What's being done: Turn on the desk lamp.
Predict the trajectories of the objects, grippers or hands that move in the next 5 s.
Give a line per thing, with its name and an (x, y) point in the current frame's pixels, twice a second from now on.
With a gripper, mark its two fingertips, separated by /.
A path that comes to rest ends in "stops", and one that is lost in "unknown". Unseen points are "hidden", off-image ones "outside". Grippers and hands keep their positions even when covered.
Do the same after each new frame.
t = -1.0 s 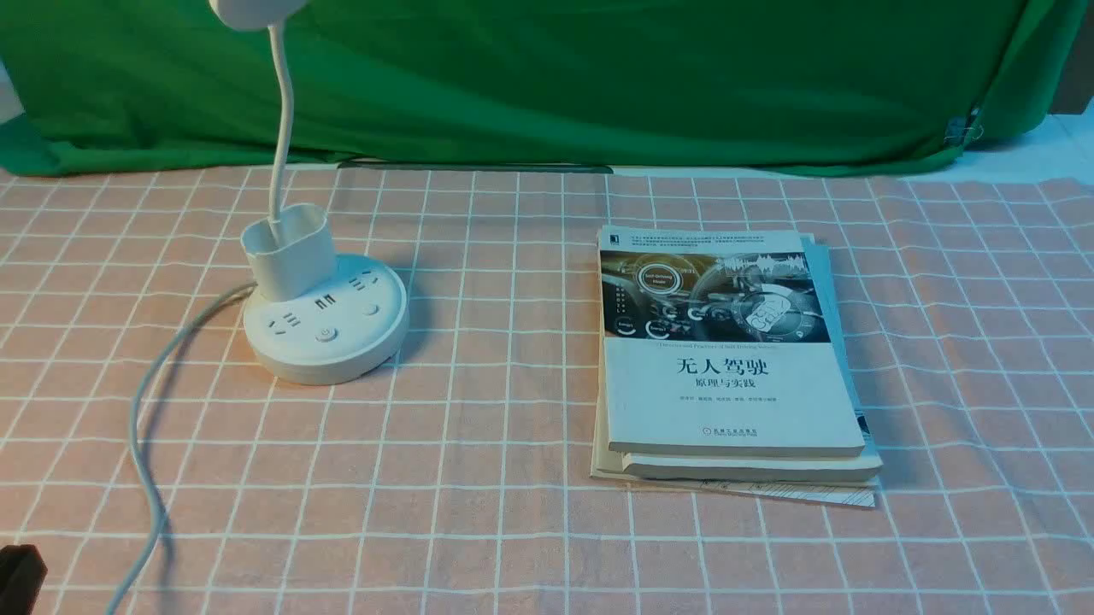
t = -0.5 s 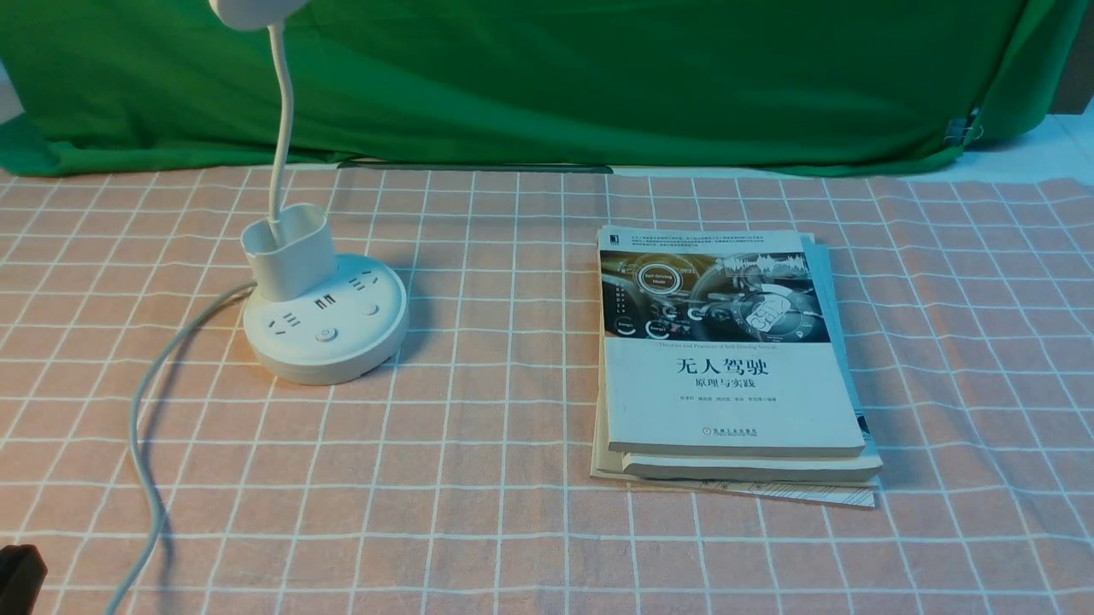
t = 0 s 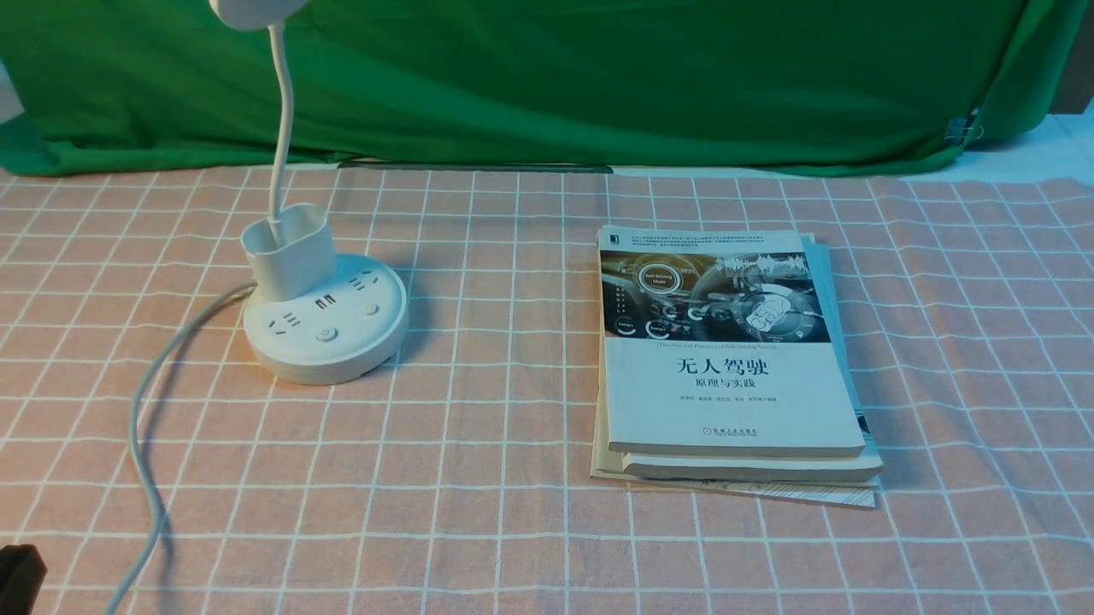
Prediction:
robot's left gripper: (29, 542)/(33, 542) outside outside outside (218, 304)/(221, 303) (349, 263)/(351, 263) (378, 248)/(381, 249) (385, 274)/(388, 274) (384, 330)/(387, 330) (254, 300)/(257, 302) (99, 270)/(104, 274)

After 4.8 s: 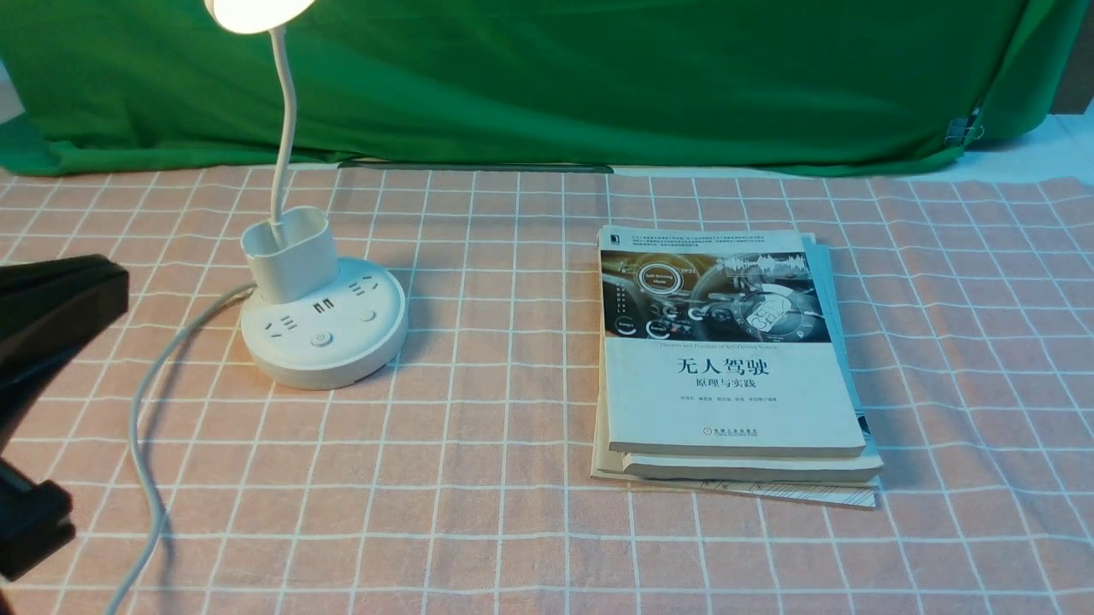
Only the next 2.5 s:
robot's left gripper: (116, 271)/(121, 275) (55, 319)/(60, 322) outside (50, 553)/(54, 553) stops

